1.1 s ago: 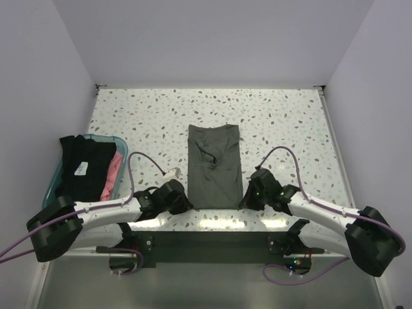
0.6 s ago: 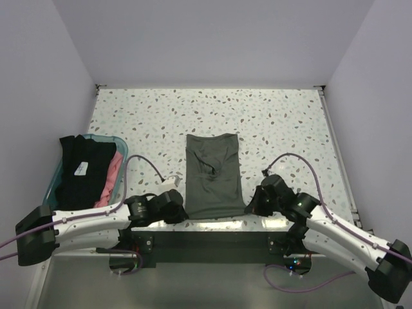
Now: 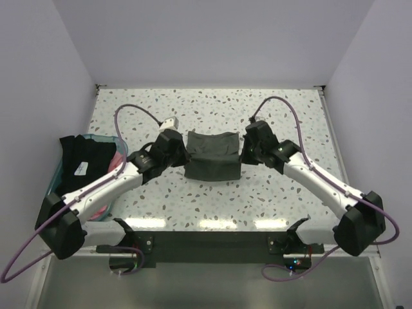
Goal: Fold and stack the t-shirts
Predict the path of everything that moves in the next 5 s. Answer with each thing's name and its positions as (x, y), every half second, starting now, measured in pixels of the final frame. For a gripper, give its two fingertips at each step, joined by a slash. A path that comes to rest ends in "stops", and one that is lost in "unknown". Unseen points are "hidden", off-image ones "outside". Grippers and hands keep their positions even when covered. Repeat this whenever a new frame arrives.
dark grey t-shirt: (213, 156) (213, 147) (213, 143) (212, 140) (214, 136) (210, 134) (211, 134) (211, 134) (211, 134) (210, 136) (225, 129)
robot's left gripper: (189, 156)/(189, 156) (195, 123)/(195, 123) (182, 112)/(193, 108) (199, 119)/(199, 119) (193, 127)/(193, 127) (190, 123)/(192, 123) (199, 108)/(201, 108) (215, 139)/(215, 139) (214, 140)/(214, 140) (214, 135)/(215, 135) (203, 112)/(204, 112)
robot's right gripper: (241, 158)/(241, 158) (234, 123)/(234, 123) (232, 117)/(246, 120) (219, 127)/(225, 127) (225, 120)/(229, 122) (228, 120)/(233, 124) (232, 114)/(246, 120) (232, 126)/(247, 129) (230, 128)/(244, 130) (228, 131)/(234, 131) (237, 128)/(237, 128)

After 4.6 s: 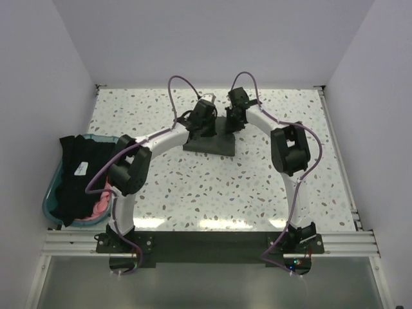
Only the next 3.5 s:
dark grey t-shirt: (210, 136) (229, 127) (284, 118) (293, 114) (297, 110) stops
robot's left gripper: (214, 131)/(214, 131) (199, 111)/(200, 111) (196, 126)/(196, 126) (197, 129)/(198, 129) (197, 130)/(198, 129) (195, 129)/(196, 129) (189, 140)/(191, 140) (182, 174)/(185, 174)
robot's right gripper: (229, 132)/(231, 132) (247, 125)/(247, 125) (301, 133)/(301, 133) (310, 127)/(310, 127) (313, 118)/(312, 124) (312, 115)/(314, 134) (261, 127)/(275, 141) (223, 164)/(244, 166)

